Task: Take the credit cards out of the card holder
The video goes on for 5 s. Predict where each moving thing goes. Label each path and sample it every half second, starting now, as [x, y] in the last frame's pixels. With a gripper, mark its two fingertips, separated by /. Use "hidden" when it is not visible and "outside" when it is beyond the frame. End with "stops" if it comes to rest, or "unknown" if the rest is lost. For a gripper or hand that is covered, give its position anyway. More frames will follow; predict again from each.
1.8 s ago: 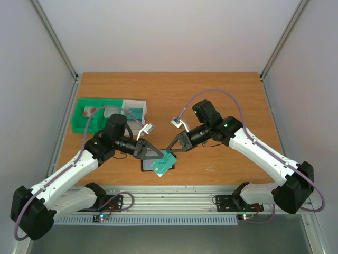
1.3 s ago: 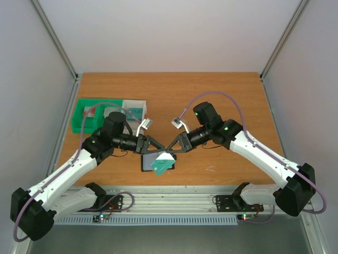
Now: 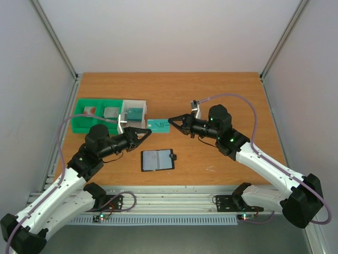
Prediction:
teal VIP card: [158, 126] [159, 126] [152, 123] [138, 117] [135, 114] stops
robot's left gripper: [150, 132]/[150, 131] [150, 130]/[150, 130] [146, 128]/[146, 128] [133, 121]/[133, 121] [127, 114]/[127, 114] [131, 113]/[131, 113] [131, 113]/[134, 111] [128, 110]/[134, 106] [125, 112]/[133, 107] [131, 132]/[138, 128] [136, 149]/[143, 145]
robot's right gripper: [169, 120]/[169, 120] [169, 120]/[170, 122] [169, 126]/[178, 133] [172, 133]/[183, 138] [173, 134]/[185, 138] [173, 133]/[186, 137] [174, 134]/[186, 138] [174, 135]/[187, 140] [176, 137]/[189, 143] [173, 143]/[182, 147] [164, 153]/[170, 155]

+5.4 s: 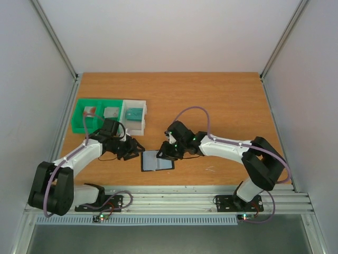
robot's left gripper: [139, 154]/[145, 150] [141, 156]/[146, 151] [142, 155]/[147, 150] [143, 155]/[148, 150] [144, 156]/[148, 152] [145, 156]/[148, 153] [149, 154]/[151, 152] [151, 155]/[154, 152] [156, 155]/[159, 151] [161, 155]/[164, 152] [158, 155]/[161, 152]
robot's right gripper: [157, 156]/[161, 157] [155, 159]/[158, 160] [155, 159]/[158, 160] [158, 160]/[158, 160] [158, 160]/[158, 160] [158, 160]/[158, 160] [157, 160]/[158, 160] [157, 160]/[159, 160] [162, 156]/[165, 156] [172, 151]/[174, 152] [169, 155]/[172, 156]

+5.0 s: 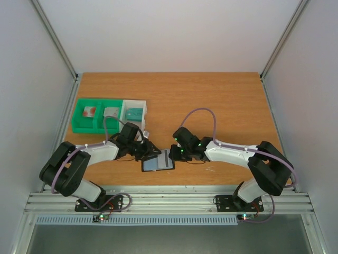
robot's right gripper: [169, 156]/[172, 156] [165, 158]/[169, 158] [165, 158]/[170, 158] [164, 157]/[170, 158] [164, 157]/[170, 157] [161, 156]/[167, 157] [162, 155]/[168, 156] [164, 155]/[169, 156] [160, 155]/[165, 156] [165, 153]/[170, 154] [162, 153]/[168, 154]

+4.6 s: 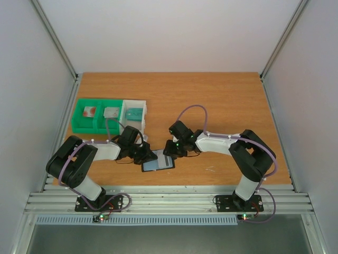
white patterned card: [164, 159] [163, 159] [160, 160] [153, 160] [151, 160] [151, 160] [151, 160] [154, 160] [157, 158] [162, 156] [160, 149]
robot's left gripper: [157, 157]/[157, 157] [157, 157]/[157, 157] [151, 153]/[153, 152] [141, 150]/[143, 148] [144, 155]/[144, 155] [144, 157]/[145, 157] [145, 157]/[145, 157] [145, 157]/[145, 157] [145, 157]/[145, 157] [145, 157]/[145, 157] [143, 148]/[147, 144]
robot's right gripper: [164, 153]/[170, 154] [162, 154]/[168, 154] [157, 152]/[162, 153] [152, 154]/[156, 155] [158, 158]/[160, 158] [157, 158]/[159, 158] [156, 158]/[157, 158] [155, 157]/[155, 157] [161, 155]/[161, 155] [167, 152]/[167, 152] [168, 146]/[168, 146]

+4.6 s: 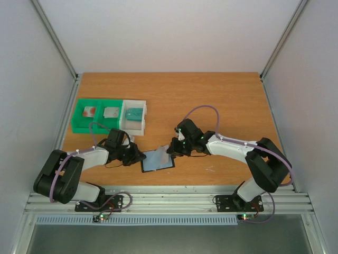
white patterned card: [163, 155] [159, 147] [155, 139] [155, 137] [159, 145] [162, 154] [163, 152] [165, 140] [167, 128] [165, 126] [164, 126]
robot's left gripper: [145, 157]/[146, 156] [142, 145]/[147, 141] [148, 138]/[150, 134] [151, 133]/[151, 133] [158, 139]/[158, 139] [160, 148]/[160, 148] [159, 145]/[160, 145] [149, 134]/[153, 130] [152, 132]/[154, 128] [156, 129]/[156, 127] [156, 127]/[156, 127]
robot's right gripper: [168, 152]/[168, 152] [166, 144]/[166, 144] [159, 135]/[159, 135] [159, 137]/[161, 138] [167, 131]/[171, 131] [164, 144]/[167, 144] [165, 144]/[165, 144] [173, 132]/[173, 132] [176, 122]/[176, 122] [174, 121]/[174, 121] [173, 122]/[176, 126]

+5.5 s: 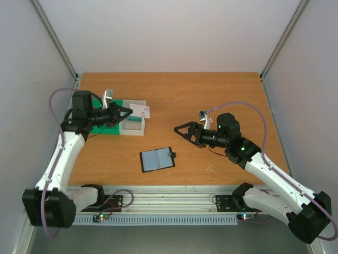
white patterned card: [139, 111] [116, 112] [109, 109] [108, 108] [110, 110] [111, 110] stops
robot's left gripper: [131, 111]/[131, 111] [110, 111]/[110, 111] [100, 107]/[100, 107] [102, 107]/[102, 107] [105, 107]/[105, 107] [103, 107]/[106, 105] [102, 107]/[106, 103] [97, 101]/[110, 90] [105, 113]/[119, 105] [118, 140]/[126, 133] [137, 154]/[142, 150]
robot's right gripper: [175, 129]/[183, 135] [175, 134]/[185, 138] [175, 134]/[184, 137] [173, 132]/[183, 136] [171, 132]/[182, 137] [171, 132]/[182, 137] [172, 130]/[184, 135] [177, 122]/[192, 126] [183, 121]/[200, 124] [179, 131]/[193, 135] [173, 147]/[179, 148]

